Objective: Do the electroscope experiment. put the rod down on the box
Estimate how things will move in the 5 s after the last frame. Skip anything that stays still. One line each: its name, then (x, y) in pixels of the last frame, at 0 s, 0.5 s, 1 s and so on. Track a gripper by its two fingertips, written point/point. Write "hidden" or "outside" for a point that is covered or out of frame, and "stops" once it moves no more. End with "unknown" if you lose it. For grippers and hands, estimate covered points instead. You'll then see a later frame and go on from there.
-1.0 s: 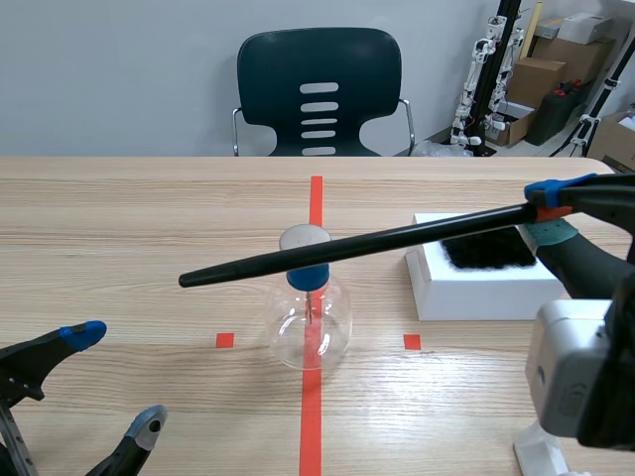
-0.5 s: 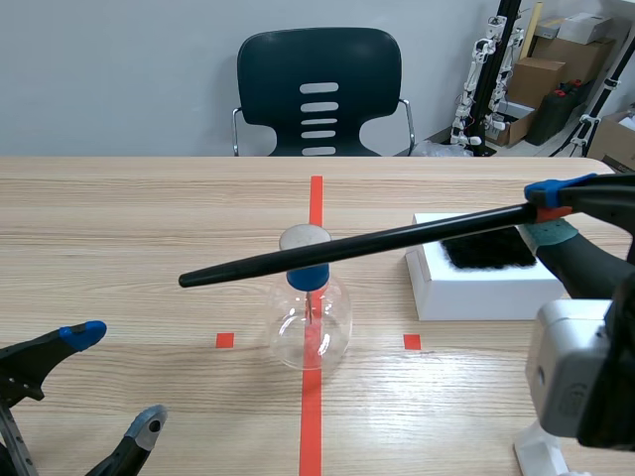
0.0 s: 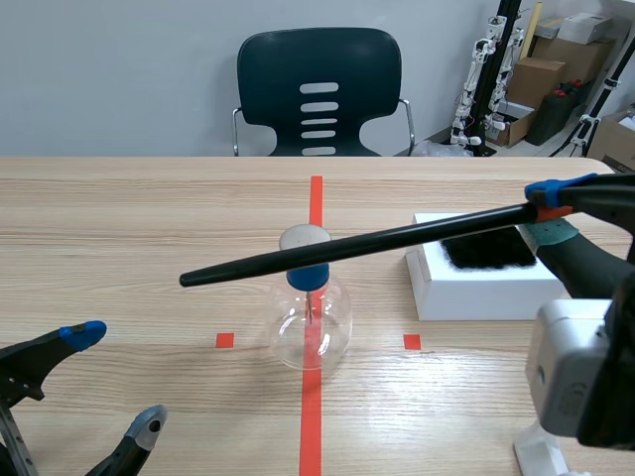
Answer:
black rod with red tape band: (450, 229) (450, 227) (461, 297) (476, 367) (475, 400) (463, 428) (451, 453) (435, 467) (427, 472) (427, 466) (428, 464)
robot's right gripper: (530, 235)/(533, 218) (528, 243)/(531, 226) (534, 324)/(532, 308) (566, 404)/(559, 387) (570, 420)/(566, 404) (517, 442)/(513, 427) outside/(508, 461) outside/(491, 472) outside outside/(482, 474) outside/(485, 472)

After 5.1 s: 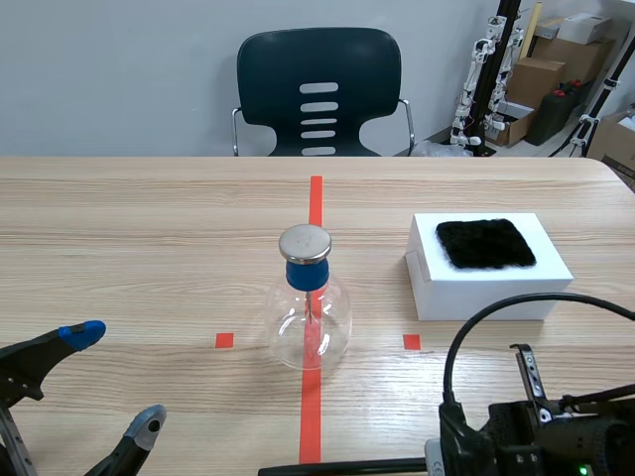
robot's right gripper: outside/(485, 467) outside/(472, 427) outside/(455, 404) outside/(487, 375) (569, 407)/(599, 278) (573, 393)/(607, 265) stops

